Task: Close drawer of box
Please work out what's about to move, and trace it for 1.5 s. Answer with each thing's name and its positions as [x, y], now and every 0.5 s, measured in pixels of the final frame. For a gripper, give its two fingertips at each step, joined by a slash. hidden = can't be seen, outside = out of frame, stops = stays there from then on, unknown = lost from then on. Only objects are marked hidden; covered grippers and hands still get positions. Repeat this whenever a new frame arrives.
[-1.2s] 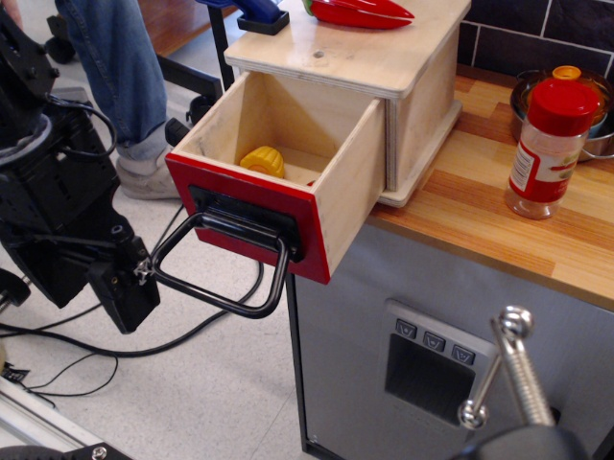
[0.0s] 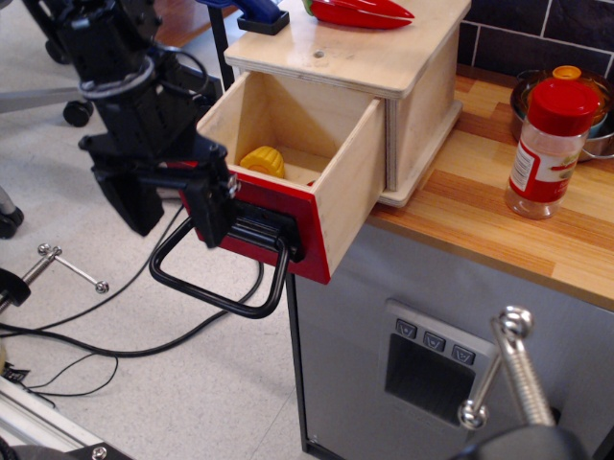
wooden drawer with red front and black handle: [274, 180] [291, 156] [309, 129] [323, 107]
black robot gripper: [144, 234]/[212, 245] [176, 195]/[242, 206] [201, 150]/[265, 159] [207, 127]/[270, 135]

